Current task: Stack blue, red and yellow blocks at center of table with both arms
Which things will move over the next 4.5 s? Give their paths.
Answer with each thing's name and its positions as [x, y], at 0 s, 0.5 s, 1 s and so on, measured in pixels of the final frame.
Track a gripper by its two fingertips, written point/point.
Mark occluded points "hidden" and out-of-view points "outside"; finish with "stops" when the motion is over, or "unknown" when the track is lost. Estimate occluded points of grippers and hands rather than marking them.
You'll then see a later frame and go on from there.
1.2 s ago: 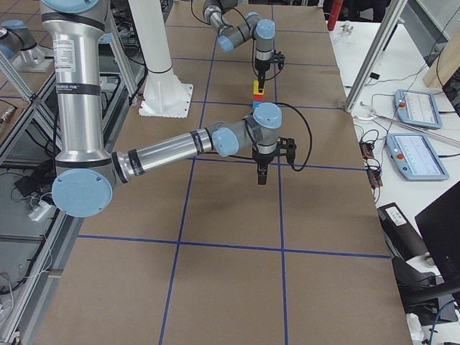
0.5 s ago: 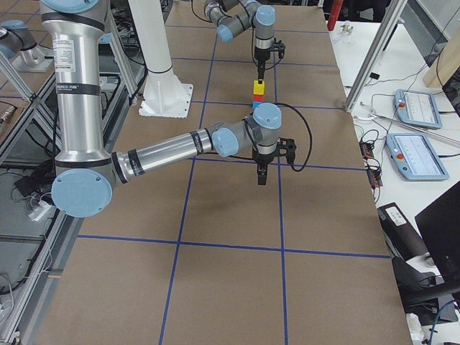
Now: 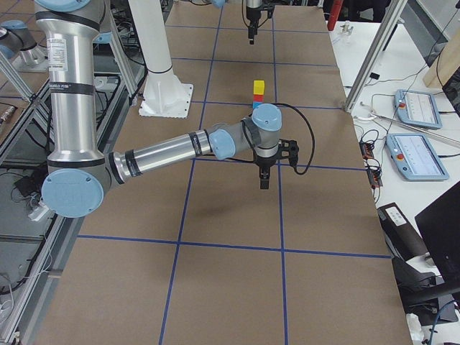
robot's left gripper: [255, 34]/[252, 43] [261, 2]/[257, 9] outside outside stops
robot's right gripper: [264, 167]/[264, 187] [264, 173]/[264, 195] [262, 176]/[263, 199] [261, 185]/[262, 208] [261, 188]/[262, 211] [260, 190]/[260, 213] stops

